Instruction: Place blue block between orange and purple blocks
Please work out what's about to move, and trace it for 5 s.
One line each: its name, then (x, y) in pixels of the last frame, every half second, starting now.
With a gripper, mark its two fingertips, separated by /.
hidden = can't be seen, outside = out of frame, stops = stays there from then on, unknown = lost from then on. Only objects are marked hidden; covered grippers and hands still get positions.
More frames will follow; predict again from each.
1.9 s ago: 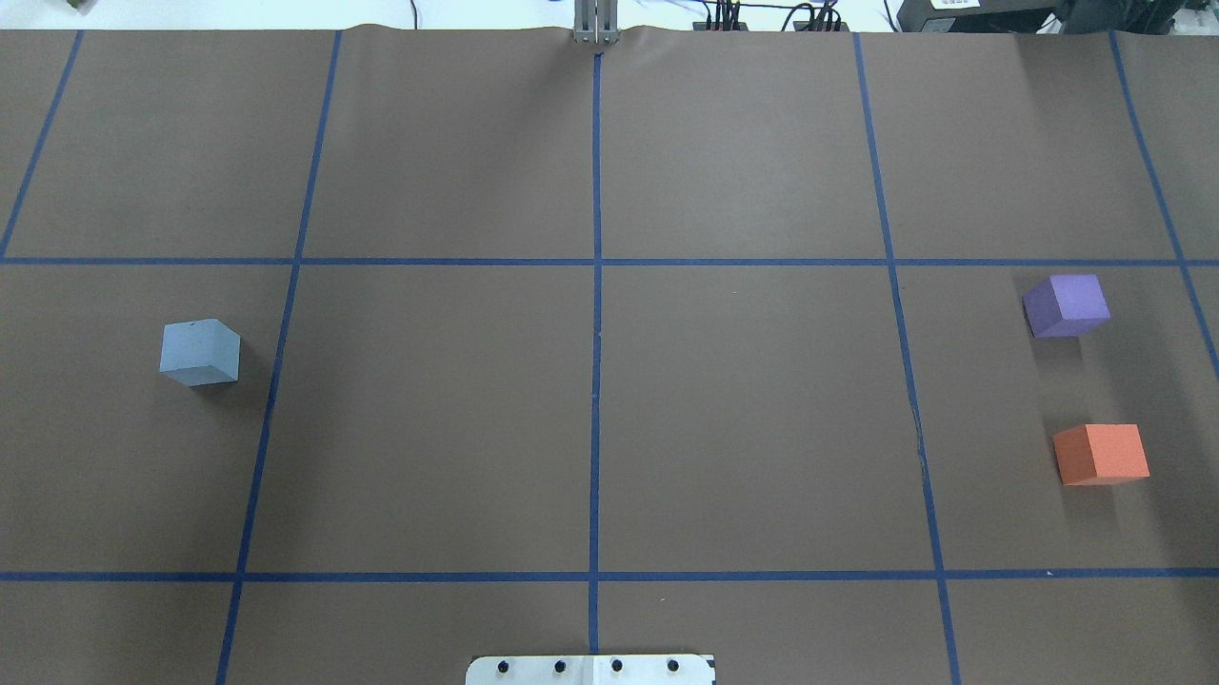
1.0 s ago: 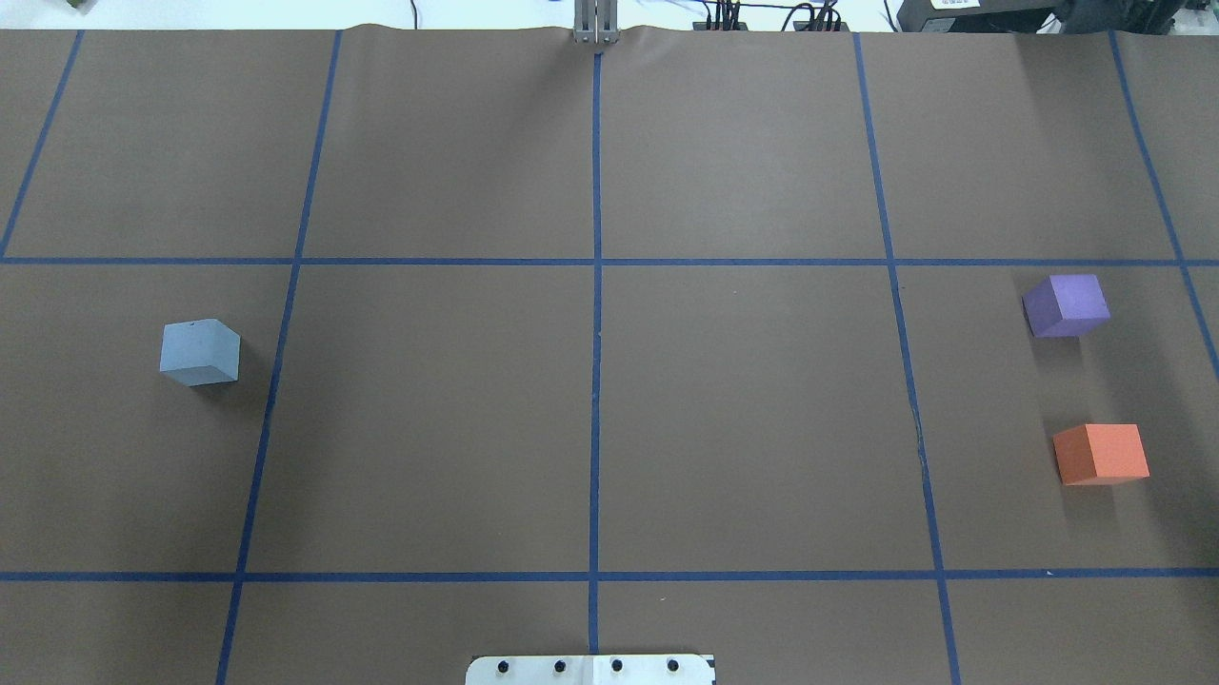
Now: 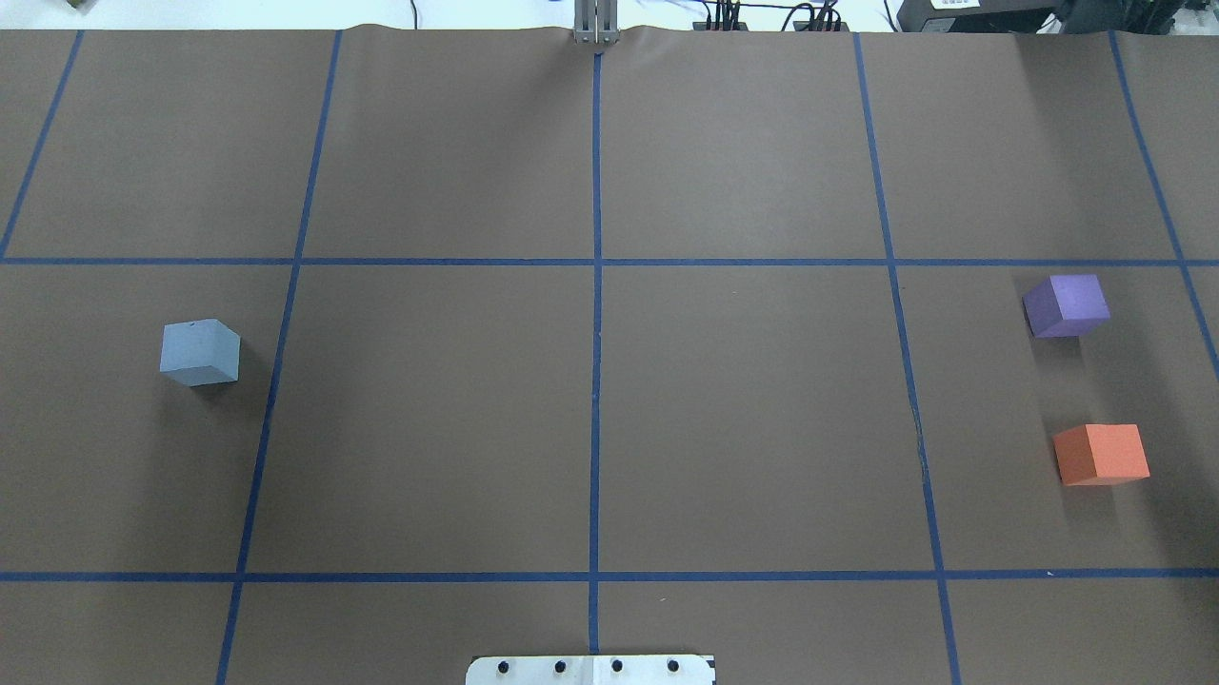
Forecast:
light blue block: (200, 352) (200, 352) (200, 352) (200, 352) (200, 352) (217, 346) (316, 314) (439, 323) (592, 339) stops
robot's left gripper: outside (57, 293)/(132, 288) (157, 339)/(228, 334) (161, 356)/(232, 352) (167, 357)/(235, 356) (210, 343)/(254, 344) (330, 316)/(374, 316) (497, 329)/(540, 329) (570, 342)/(614, 343) (561, 310)/(632, 313) (385, 249)/(454, 259)
robot's right gripper: outside outside outside outside outside outside outside outside outside outside (1076, 222)/(1146, 220)

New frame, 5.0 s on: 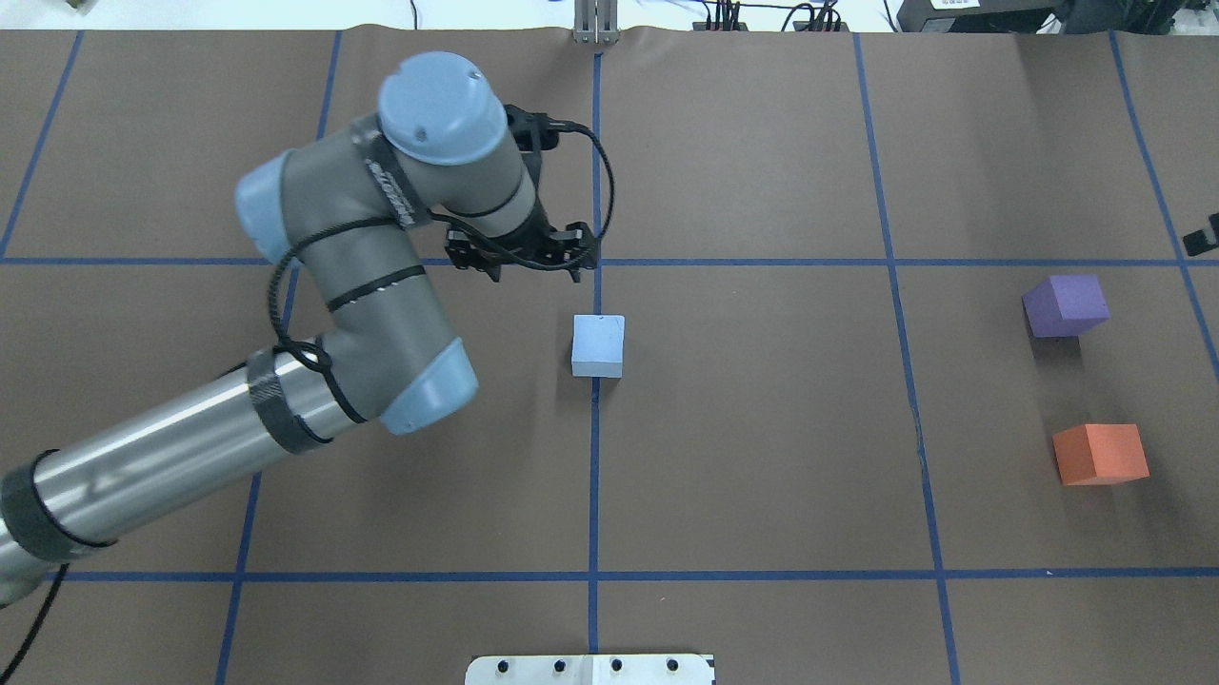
light blue block: (598, 346) (598, 346) (598, 346) (598, 346) (598, 346) (598, 346) (613, 346) (633, 346) (733, 335) (858, 320) (1012, 321)
robot's left gripper: (407, 253)/(477, 261) (87, 173)/(157, 202) outside outside outside outside outside outside outside outside outside
robot's right gripper: (1099, 225)/(1168, 222) (804, 267)/(879, 270) (639, 312)/(720, 313) (569, 331)/(646, 328) (556, 332)/(629, 329) (565, 341)/(635, 338) (568, 341)/(627, 338) (585, 340)/(632, 338) (700, 327)/(751, 324) (852, 308)/(904, 302) (992, 304)/(1043, 299)

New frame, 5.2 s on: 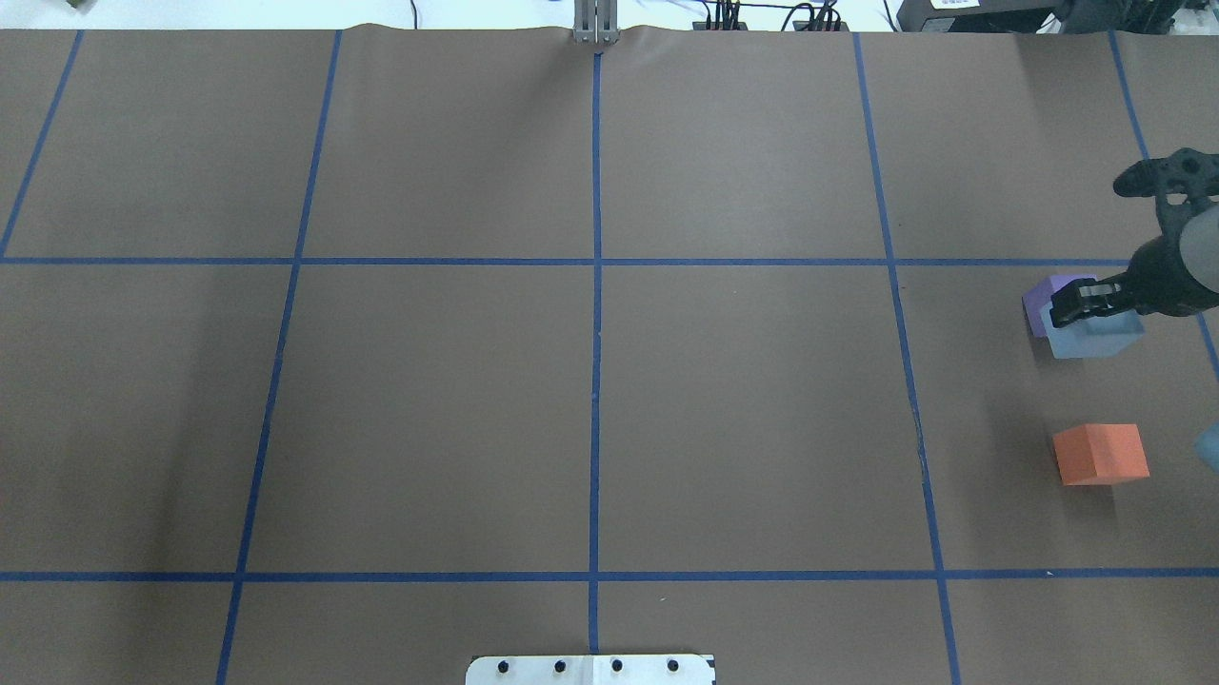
light blue block: (1093, 325) (1117, 344) (1106, 349) (1089, 354) (1077, 361) (1070, 369) stops
robot's right gripper: (1049, 316)/(1100, 311) (1089, 339)/(1134, 338) (1074, 339)/(1119, 341) (1054, 347)/(1098, 347) (1045, 355)/(1092, 355) (1037, 353)/(1105, 351) (1065, 322)/(1142, 320) (1210, 300)/outside outside outside outside

